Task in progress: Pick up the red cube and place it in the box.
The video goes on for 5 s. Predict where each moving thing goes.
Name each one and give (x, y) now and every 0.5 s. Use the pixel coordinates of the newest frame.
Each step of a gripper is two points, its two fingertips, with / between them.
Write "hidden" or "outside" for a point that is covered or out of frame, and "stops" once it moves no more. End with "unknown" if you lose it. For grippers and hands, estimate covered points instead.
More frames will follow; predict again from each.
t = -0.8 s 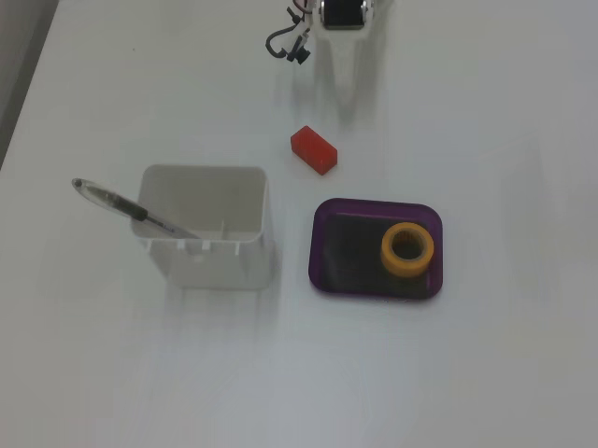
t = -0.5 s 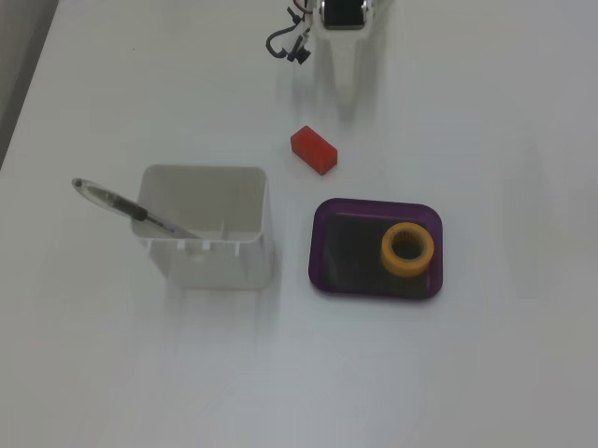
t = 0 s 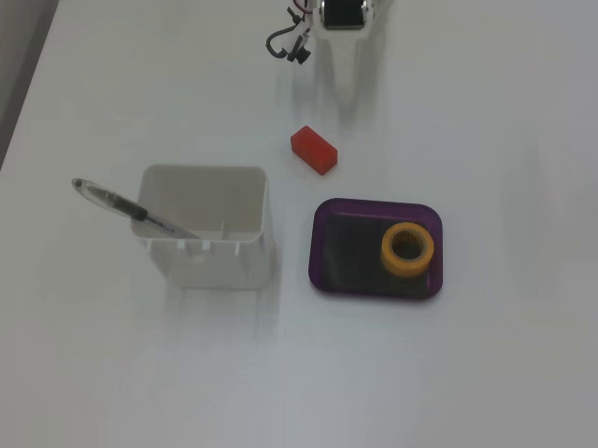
red cube: (314, 150) (314, 150) (314, 150) (314, 150) (314, 150) (314, 150) (314, 150) (324, 147) (382, 133) (394, 183) (370, 214)
gripper: (346, 102)/(346, 102) (346, 104)/(346, 104) (345, 94)/(345, 94) (320, 94)/(317, 92) (325, 87)/(314, 92) (354, 120)/(329, 142) (322, 142)/(294, 161) (322, 143)/(312, 149) (383, 135)/(379, 140) (392, 185)/(388, 190) (374, 213)/(373, 218)

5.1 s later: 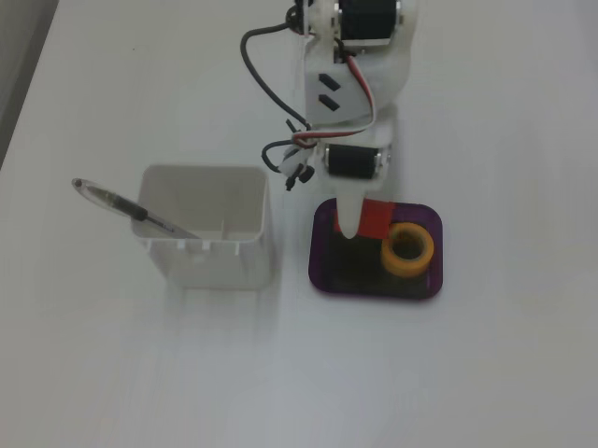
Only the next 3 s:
red cube: (364, 218) (351, 213) (346, 211) (346, 224) (347, 236) stops
gripper: (359, 214)/(358, 220) (339, 208)/(337, 214) (339, 206)/(338, 212) (346, 208)/(341, 226) (359, 160)/(352, 175) outside (351, 51)/(344, 46)

